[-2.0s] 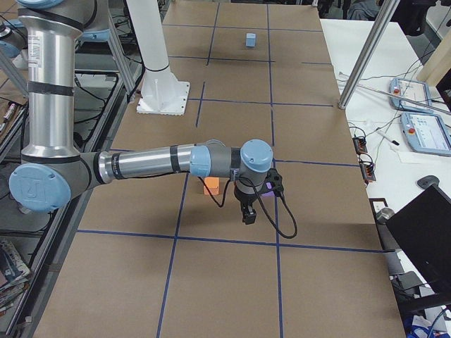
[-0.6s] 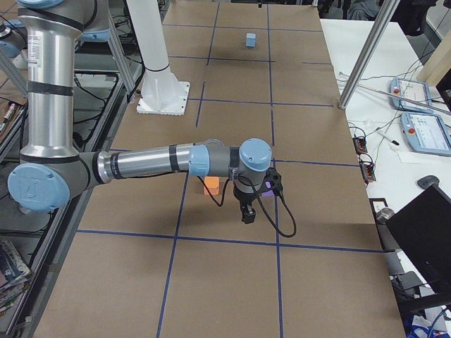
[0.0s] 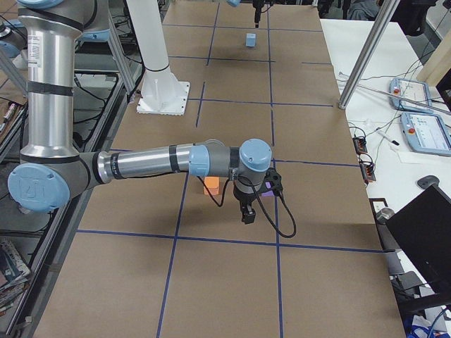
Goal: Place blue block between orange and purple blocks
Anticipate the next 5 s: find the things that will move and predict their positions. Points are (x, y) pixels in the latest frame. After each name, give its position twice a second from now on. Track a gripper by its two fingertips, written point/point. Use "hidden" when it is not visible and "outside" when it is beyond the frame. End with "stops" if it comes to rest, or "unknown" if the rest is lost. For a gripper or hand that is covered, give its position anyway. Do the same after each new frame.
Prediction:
light blue block: (251, 40) (251, 40) (251, 40) (251, 46) (252, 60) (253, 74) (250, 84) (246, 93) hidden hidden hidden
left gripper: (248, 223)/(247, 220) (248, 223)/(247, 220) (248, 224)/(247, 220) (248, 224)/(247, 221) (248, 224)/(247, 221) (248, 225)/(247, 221) (248, 225)/(247, 221) (248, 225)/(247, 221) (253, 205)/(252, 202) (260, 175)/(260, 172) (268, 145)/(267, 142)
right gripper: (256, 28)/(256, 25) (254, 34)/(254, 31) (251, 40)/(252, 36) (250, 49)/(251, 45) (251, 63)/(252, 58) (252, 77)/(253, 72) (249, 87)/(250, 82) (245, 96)/(246, 91) (248, 83)/(249, 79) (255, 59)/(256, 55) (262, 34)/(262, 31)

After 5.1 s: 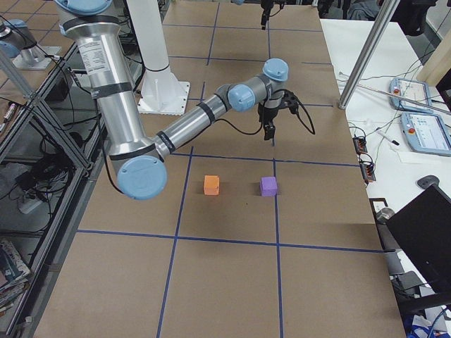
light blue block: hidden (245, 96) (245, 96) (245, 96) (245, 96) (248, 99) (250, 101) (252, 109) (252, 136) (247, 164) (241, 183)
left gripper: (269, 139)/(268, 137) (257, 113)/(256, 110) (251, 95)/(251, 92) (248, 92)/(248, 89) (247, 97)/(247, 94) (249, 101)/(248, 97) (251, 104)/(250, 99) (253, 112)/(252, 107) (255, 140)/(252, 134) (250, 169)/(247, 162) (244, 190)/(242, 182)

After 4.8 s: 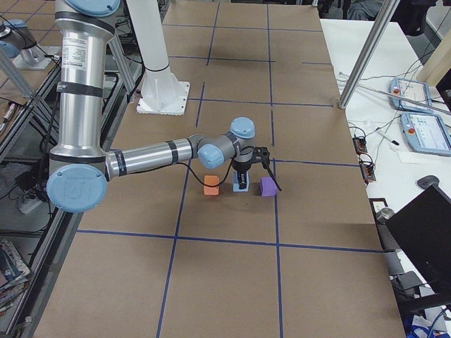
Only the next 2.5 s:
left gripper: (242, 187)/(241, 180) (245, 193)/(244, 187) (248, 200)/(247, 194) (251, 206)/(250, 201) (245, 219)/(244, 214) (238, 233)/(238, 228)

